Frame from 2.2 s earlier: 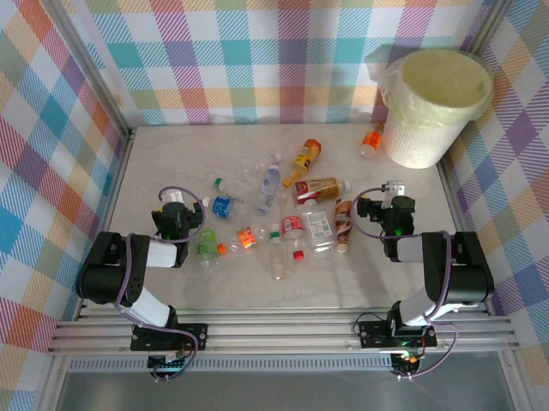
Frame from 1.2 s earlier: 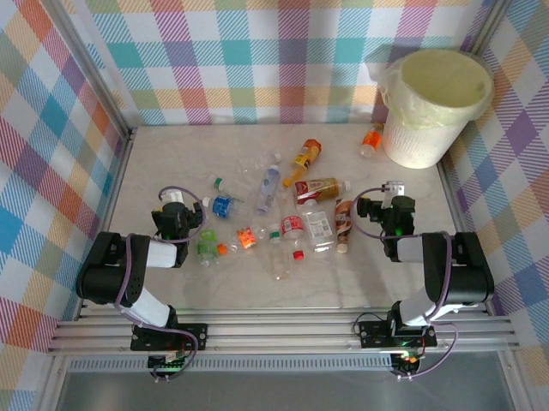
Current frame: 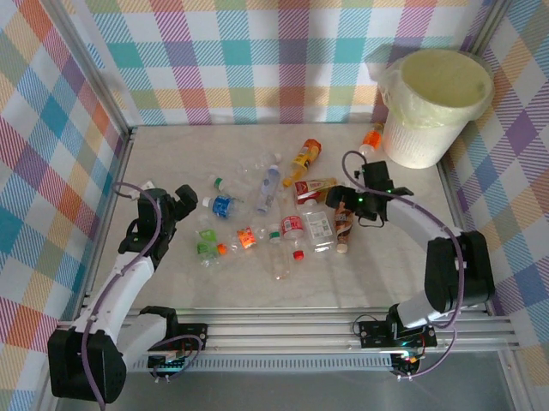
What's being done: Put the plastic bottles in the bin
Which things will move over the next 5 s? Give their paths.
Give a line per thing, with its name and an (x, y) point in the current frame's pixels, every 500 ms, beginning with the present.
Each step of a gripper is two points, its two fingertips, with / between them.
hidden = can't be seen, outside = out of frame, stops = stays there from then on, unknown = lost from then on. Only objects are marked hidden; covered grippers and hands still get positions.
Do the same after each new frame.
brown label bottle: (343, 224) (346, 225) (348, 223) (357, 195) (367, 147) hidden hidden hidden hidden hidden hidden
orange label bottle with gold cap: (371, 140) (371, 140) (371, 140) (371, 140) (371, 140) (371, 140) (371, 140) (369, 140) (361, 138) (352, 135) (344, 133)
white bin with yellow liner: (433, 106) (433, 106) (433, 106) (433, 106) (433, 106) (433, 106) (433, 106) (431, 107) (427, 109) (422, 111) (418, 112)
robot's left gripper: (162, 209)/(186, 191) (167, 211)/(191, 193) (174, 211)/(197, 193) (187, 203)/(211, 187) (194, 192)/(217, 178) (197, 193)/(220, 178) (198, 195)/(221, 180) (199, 197)/(223, 182) stops
robot's right gripper: (331, 200)/(356, 209) (335, 205)/(359, 212) (340, 210)/(356, 214) (354, 183)/(368, 187) (385, 76)/(401, 80) (431, 20)/(445, 28) (426, 39)/(440, 45) (411, 54)/(426, 59) (394, 68)/(411, 73) (379, 72)/(403, 79) (382, 59)/(411, 66)

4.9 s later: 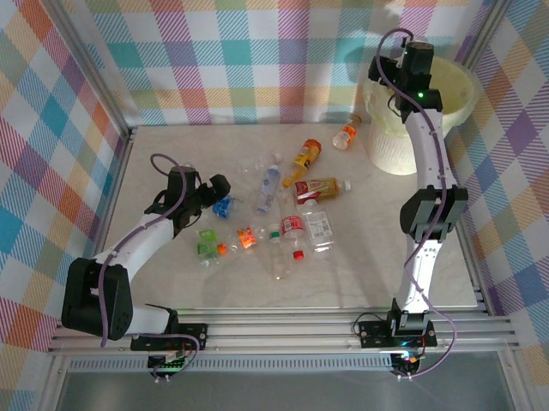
green label bottle: (207, 242) (207, 242) (207, 242) (207, 242) (205, 242) (205, 232) (222, 201) (261, 170) (268, 169) (272, 166) (289, 156)
orange label bottle with gold cap: (346, 134) (340, 131) (336, 130) (333, 126) stops
robot's left gripper: (201, 199)/(224, 184) (197, 199)/(220, 184) (195, 210)/(219, 193) (189, 241)/(215, 226) (192, 245)/(215, 236) (192, 231)/(207, 225) (222, 195)/(234, 190) (255, 160)/(268, 155) (259, 160)/(271, 154) (261, 158)/(273, 152) (262, 153)/(286, 144)
robot's right gripper: (379, 63)/(407, 71) (364, 79)/(395, 86) (322, 156)/(348, 163) (329, 160)/(355, 167) (332, 157)/(359, 163) (325, 163)/(351, 166) (310, 168)/(331, 165) (279, 179)/(297, 173) (261, 189)/(278, 175) (264, 185)/(275, 177) (287, 178)/(300, 173)

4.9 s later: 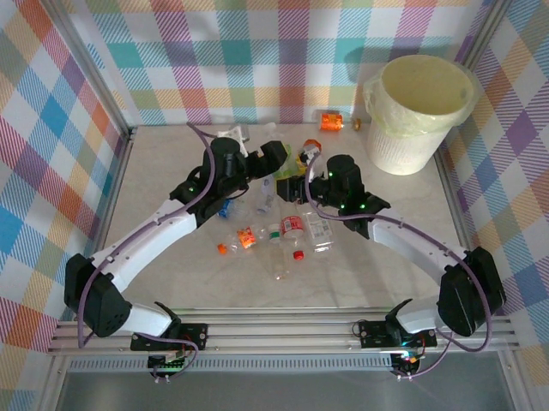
green label bottle: (280, 157) (329, 136) (391, 75) (409, 64) hidden hidden hidden hidden hidden hidden hidden
robot's left gripper: (263, 157)/(283, 148) (245, 150)/(270, 141) (220, 178)/(249, 167) (209, 195)/(238, 180) (200, 212)/(228, 195) (200, 216)/(228, 199) (201, 218)/(228, 200) (202, 218)/(228, 199) (205, 221)/(231, 203) stops
robot's right gripper: (276, 180)/(289, 174) (317, 162)/(331, 160) (369, 96)/(386, 97) (395, 83)/(413, 86) (405, 93)/(426, 97) (400, 91)/(429, 97) (395, 85)/(428, 92) (342, 142)/(370, 152) (338, 171)/(355, 195) (331, 166)/(342, 192) (326, 172)/(335, 197)

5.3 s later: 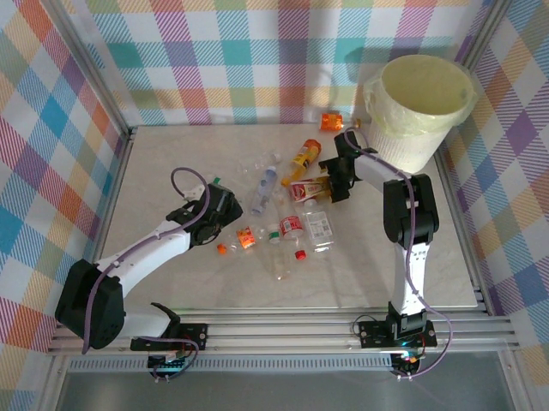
red and gold label bottle: (315, 188) (321, 181) (327, 174) (357, 142) (397, 101) (419, 92) hidden hidden hidden hidden hidden
robot's left gripper: (204, 223)/(230, 207) (215, 217)/(242, 204) (242, 199)/(265, 189) (262, 191)/(282, 181) (263, 191)/(283, 181) (259, 188)/(279, 178) (257, 193)/(278, 183) (254, 193)/(276, 182) (246, 199)/(268, 186) (230, 206)/(253, 191) (224, 211)/(247, 194)
robot's right gripper: (323, 174)/(331, 196) (332, 171)/(338, 187) (338, 153)/(348, 165) (355, 112)/(370, 119) (412, 55)/(431, 66) (443, 64)/(462, 77) (431, 69)/(456, 74) (428, 68)/(458, 74) (402, 69)/(440, 72) (346, 113)/(379, 112) (317, 191)/(346, 193)

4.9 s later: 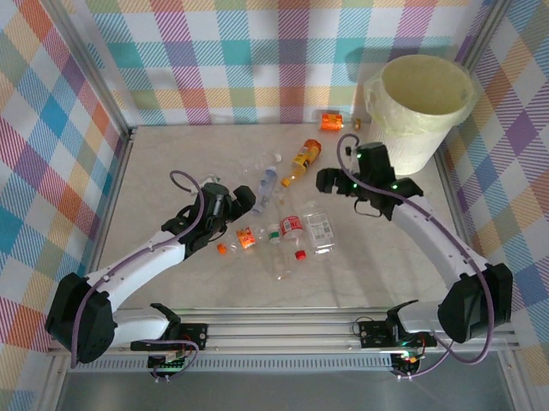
clear square bottle with white label: (319, 229) (319, 229) (320, 229) (324, 228) (324, 227) (326, 210) (340, 171) (358, 120) (387, 79) (411, 73) hidden
robot's left gripper: (224, 211)/(247, 194) (224, 211)/(247, 194) (224, 212)/(247, 195) (225, 213)/(247, 196) (225, 214)/(248, 197) (228, 214)/(251, 198) (239, 203)/(261, 191) (237, 200)/(259, 187) (235, 203)/(258, 191) (229, 202)/(252, 189) (229, 203)/(253, 190)
robot's right gripper: (321, 179)/(350, 180) (310, 223)/(338, 223) (309, 233)/(338, 232) (315, 232)/(344, 228) (316, 235)/(339, 228) (319, 217)/(343, 213) (331, 182)/(355, 186) (346, 125)/(369, 132) (375, 78)/(396, 88) (404, 75)/(423, 92) (433, 72)/(446, 95)

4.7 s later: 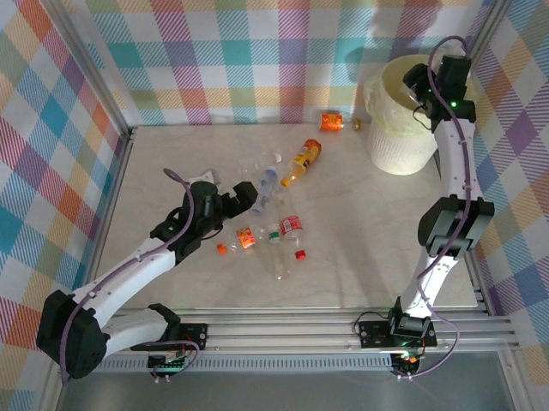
clear bottle with orange cap and label: (243, 239) (243, 239) (243, 239) (243, 239) (243, 239) (243, 239) (243, 239) (243, 239) (243, 238) (244, 236) (248, 228)
robot's left gripper: (228, 201)/(251, 188) (229, 203)/(253, 190) (230, 205)/(254, 192) (230, 205)/(253, 192) (217, 217)/(241, 201) (204, 236)/(231, 220) (204, 258)/(232, 244) (214, 243)/(244, 242) (220, 238)/(246, 249) (228, 242)/(243, 250) (233, 233)/(247, 240)
robot's right gripper: (415, 76)/(432, 95) (434, 70)/(448, 95) (437, 68)/(452, 97) (428, 69)/(446, 95) (400, 64)/(424, 83) (357, 110)/(382, 123) (353, 152)/(374, 166) (360, 153)/(384, 166) (363, 151)/(389, 164) (362, 150)/(387, 162) (348, 155)/(371, 164)

